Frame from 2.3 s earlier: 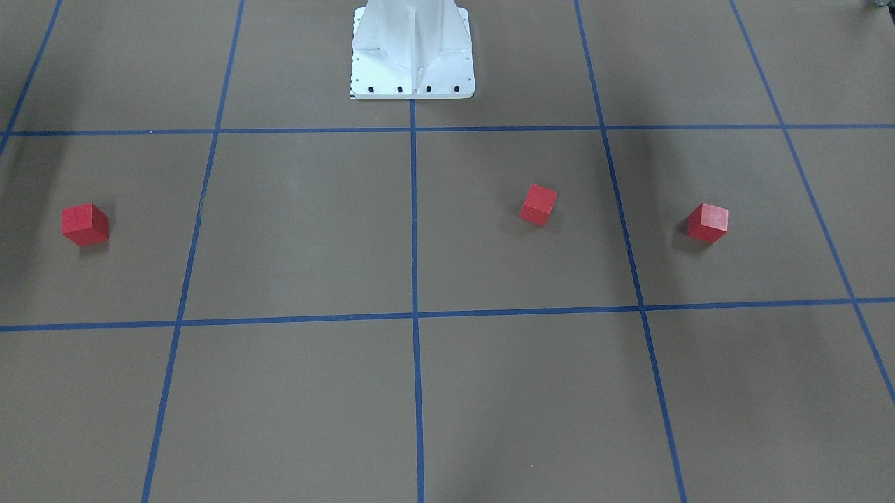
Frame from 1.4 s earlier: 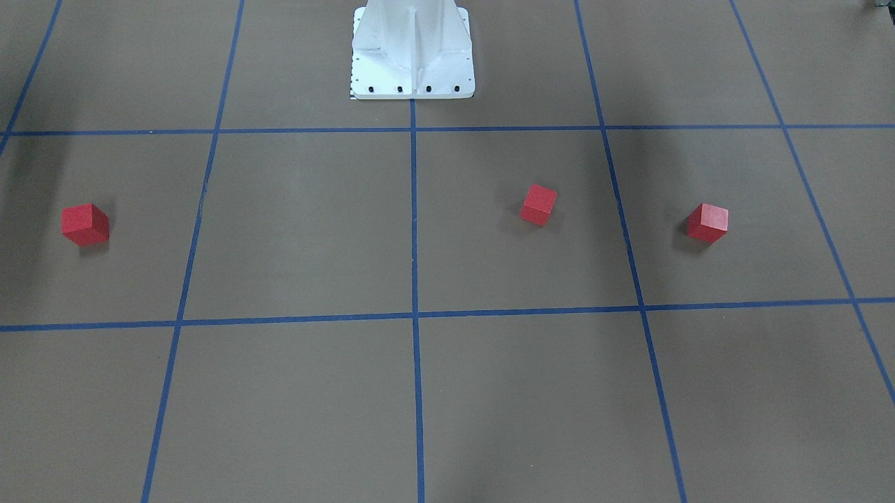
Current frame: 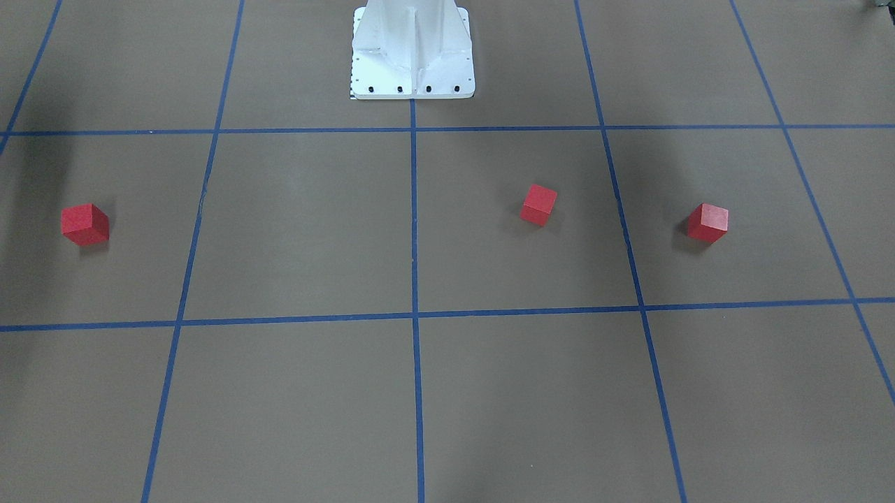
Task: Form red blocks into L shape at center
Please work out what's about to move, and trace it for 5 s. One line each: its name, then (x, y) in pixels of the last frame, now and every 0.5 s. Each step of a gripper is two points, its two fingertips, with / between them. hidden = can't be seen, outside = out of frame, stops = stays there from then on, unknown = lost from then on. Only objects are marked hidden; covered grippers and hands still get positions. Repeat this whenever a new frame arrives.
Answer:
red cube: (85, 224) (85, 224) (85, 224) (85, 224) (85, 224) (88, 225) (130, 239) (194, 249) (320, 224) (378, 209) (415, 200)
robot's right gripper: outside outside (48, 215)/outside (85, 217)/(31, 227) (104, 221)/(52, 232) (106, 224)/(71, 232) (129, 230)/(99, 238) (211, 253)/(178, 259) (339, 224)/(308, 225) (425, 207)/(397, 204) (429, 204)/(402, 202)

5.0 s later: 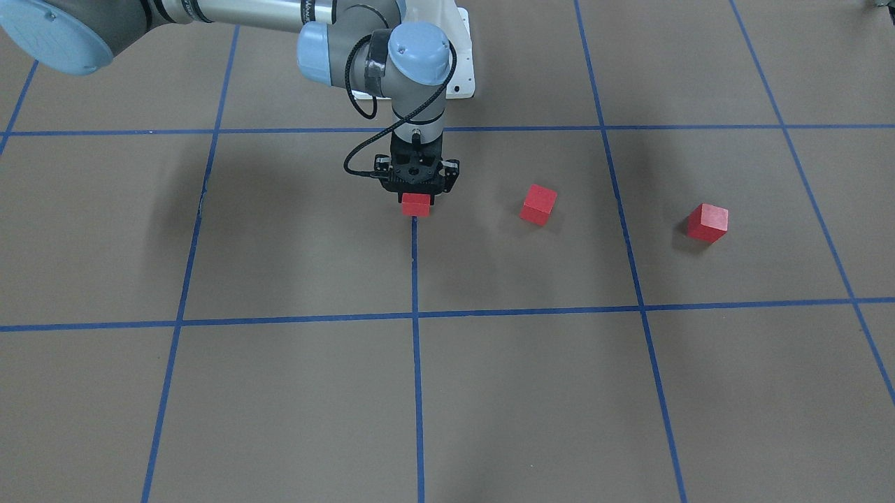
robot's left gripper: outside outside outside outside outside outside/(885, 209) (752, 237)/(700, 210) (619, 231)/(573, 206) (571, 219)/(528, 198) (563, 212)/(520, 195) (554, 209)/(517, 196)
robot's right gripper: (430, 203)/(403, 201) (428, 206)/(401, 206) (427, 207)/(400, 206) (435, 204)/(396, 204) (439, 204)/(391, 204) (384, 221)/(327, 220) (194, 255)/(122, 264) outside outside stops

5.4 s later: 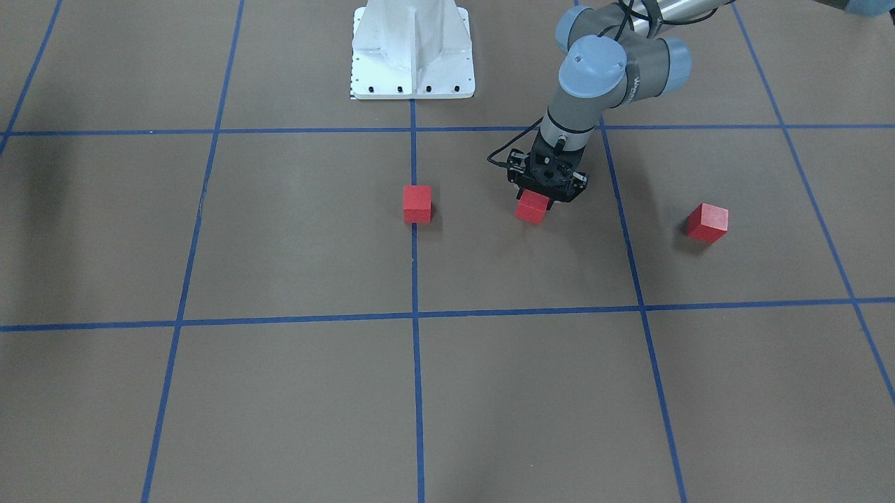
red cube: (533, 204) (504, 200) (457, 206) (419, 218) (412, 226) stops
robot's left gripper: (548, 209)/(519, 198) (529, 204)/(502, 195) (471, 204)/(441, 197) (435, 216)/(404, 211) (427, 226)/(397, 224) (424, 231)/(395, 229) (424, 229)/(396, 227) (425, 229)/(396, 228) (425, 229)/(397, 228) stops

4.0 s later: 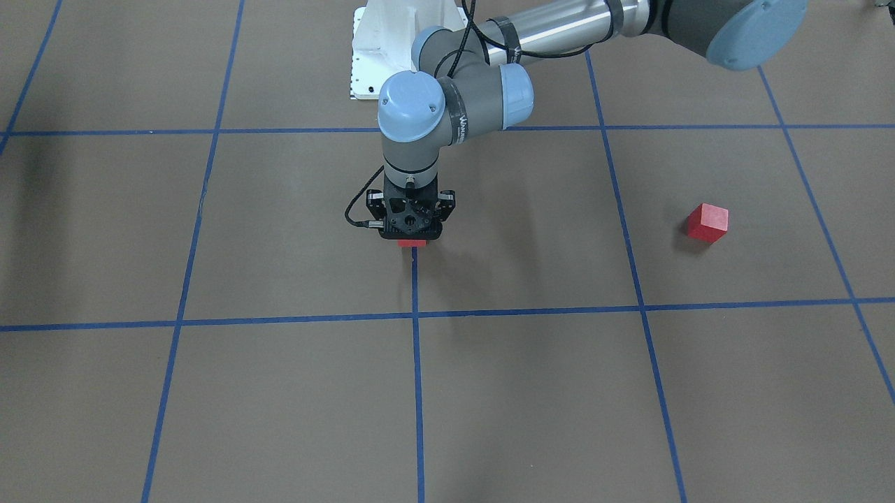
robot's left gripper: (425, 229)/(397, 228) (427, 231)/(399, 230) (430, 233)/(402, 232) (431, 233)/(403, 231) (432, 232)/(403, 232) (431, 231)/(403, 231) (431, 231)/(403, 231) (431, 231)/(403, 231) (432, 231)/(402, 231) (434, 231)/(400, 231) (444, 227)/(395, 226)

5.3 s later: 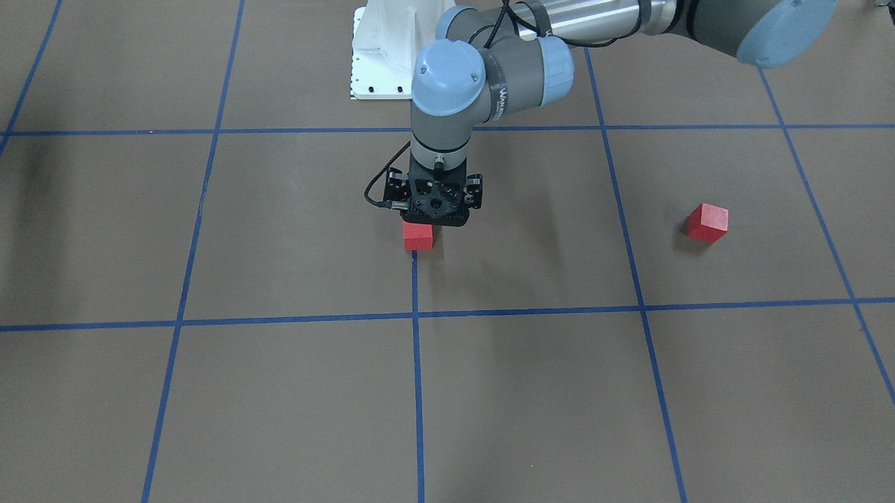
red cube: (708, 222) (708, 222) (708, 222) (708, 222) (708, 222) (708, 222) (707, 222) (706, 222) (706, 221) (701, 221) (682, 225)
robot's left gripper: (458, 217)/(407, 212) (587, 218)/(536, 203) (719, 222)/(669, 201) (753, 213)/(703, 200) (749, 229)/(702, 219) (744, 230)/(698, 220) (728, 226)/(684, 214) (721, 222)/(680, 210) (723, 219)/(685, 208) (721, 218)/(686, 209) (703, 218)/(677, 210)

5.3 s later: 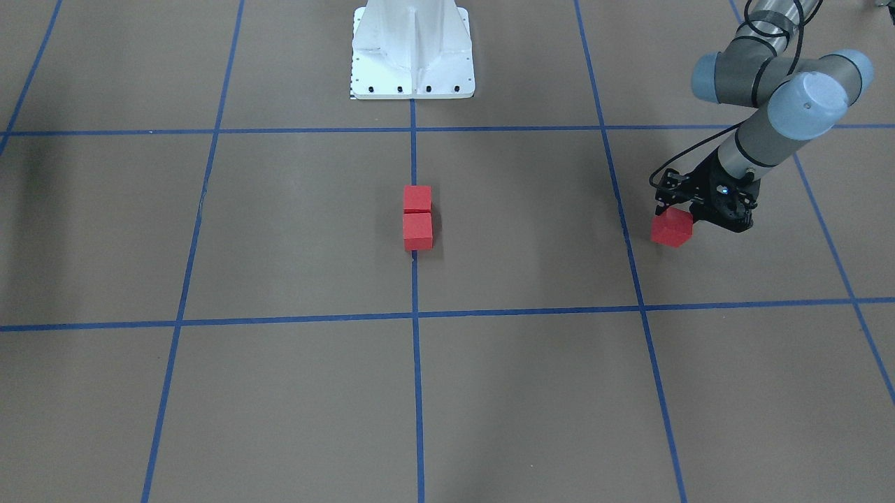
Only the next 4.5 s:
red cube: (673, 226) (666, 231) (660, 234) (656, 231) (651, 228) (642, 225) (588, 226) (520, 230) (488, 230) (461, 229)
robot's left gripper: (686, 224)/(660, 214) (663, 233)/(638, 215) (684, 247)/(665, 222) (678, 244)/(662, 218) (673, 242)/(658, 216) (659, 237)/(645, 211) (604, 241)/(594, 215) (533, 245)/(530, 219) (496, 243)/(496, 218) (473, 243)/(473, 218)

